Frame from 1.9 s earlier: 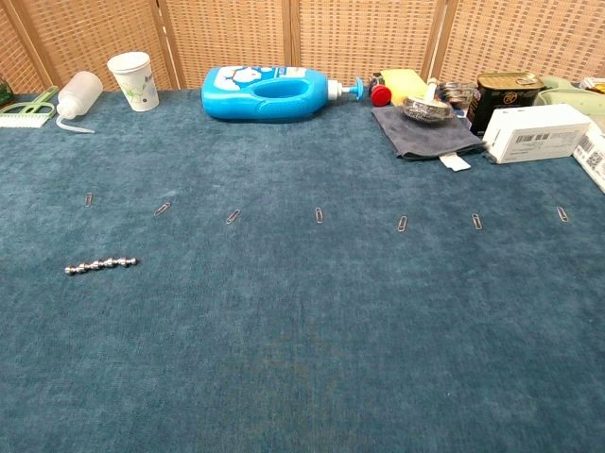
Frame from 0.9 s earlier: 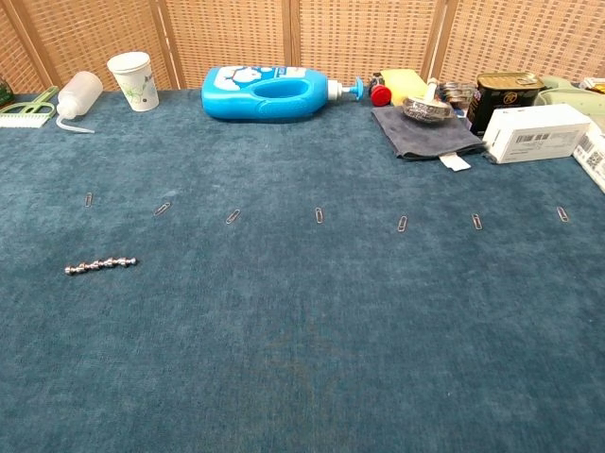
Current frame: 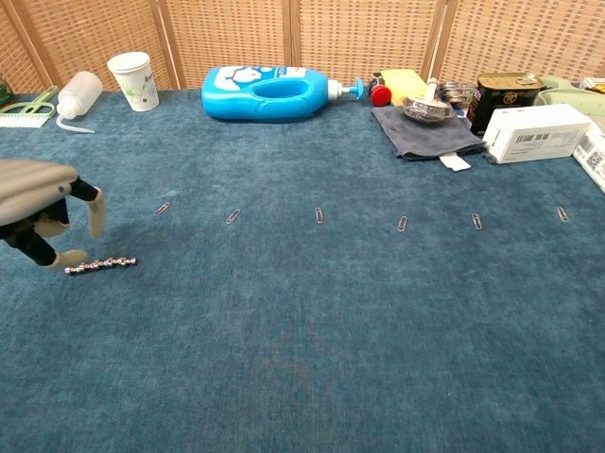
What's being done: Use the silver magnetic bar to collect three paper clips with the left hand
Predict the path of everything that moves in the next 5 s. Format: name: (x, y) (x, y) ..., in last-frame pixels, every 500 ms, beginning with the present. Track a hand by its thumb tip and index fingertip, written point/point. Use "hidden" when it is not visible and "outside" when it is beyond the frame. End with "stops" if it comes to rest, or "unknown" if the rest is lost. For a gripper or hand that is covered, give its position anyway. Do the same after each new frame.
silver beaded magnetic bar: (101, 265) (101, 265) (101, 265) (101, 265) (101, 265) (101, 265) (97, 259) (86, 228) (71, 197) (72, 182) (99, 190)
left robot hand: (85, 255)/(95, 235) (105, 257)/(116, 244) (107, 260)/(117, 247) (111, 262)/(120, 251) (111, 266)/(120, 255) (112, 268)/(121, 256) (109, 264)/(114, 253) (98, 234)/(104, 223) (82, 203)/(89, 192) (83, 185)/(88, 175) (110, 192)/(115, 182)

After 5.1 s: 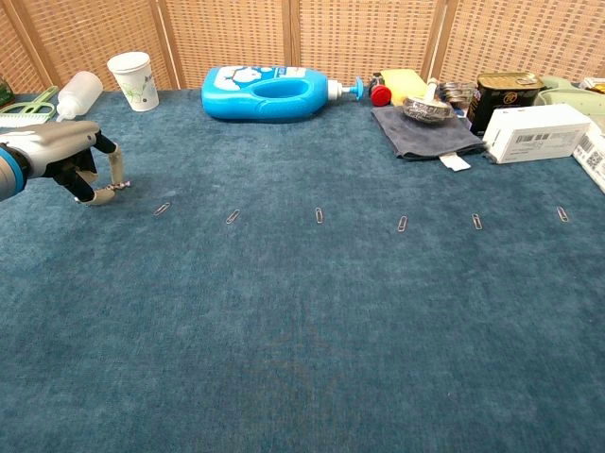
silver beaded magnetic bar: (102, 192) (112, 192) (147, 178) (172, 190) (179, 192) (181, 197) (206, 192) (254, 193) (260, 194) (219, 141) (202, 147)
metal paper clip: (88, 200) (93, 200) hidden hidden hidden hidden hidden hidden hidden (195, 150) (182, 157)
metal paper clip: (163, 209) (163, 209) (163, 209) (163, 209) (163, 209) (158, 210) (183, 204) (229, 206) (234, 207) (196, 154) (182, 161)
metal paper clip: (233, 216) (233, 216) (233, 216) (233, 216) (233, 216) (233, 216) (233, 216) (233, 216) (232, 211) (195, 159) (185, 163)
left robot hand: (113, 193)/(118, 184) (124, 193)/(127, 185) (157, 180)/(162, 171) (180, 191)/(184, 181) (188, 193)/(192, 184) (190, 197)/(194, 190) (215, 193)/(219, 185) (261, 195)/(266, 186) (268, 196)/(272, 187) (227, 143)/(232, 134) (207, 141)/(215, 132)

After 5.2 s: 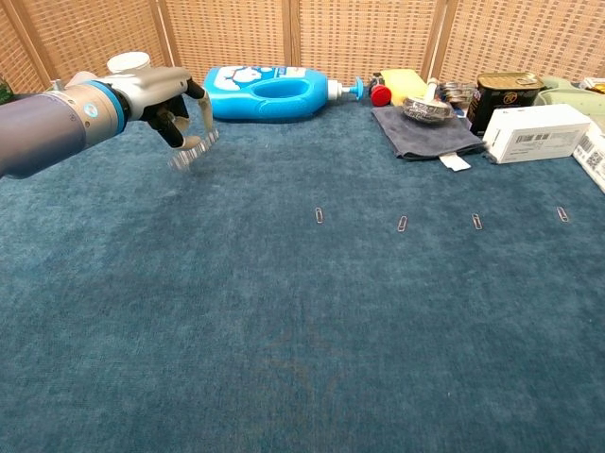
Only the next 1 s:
silver beaded magnetic bar: (196, 150) (213, 166) (214, 167)
metal paper clip: (177, 160) (190, 170) (190, 170)
metal paper clip: (177, 163) (188, 171) (188, 171)
metal paper clip: (181, 165) (192, 173) (192, 173)
left robot hand: (199, 140)/(209, 131) (134, 137)/(143, 119) outside

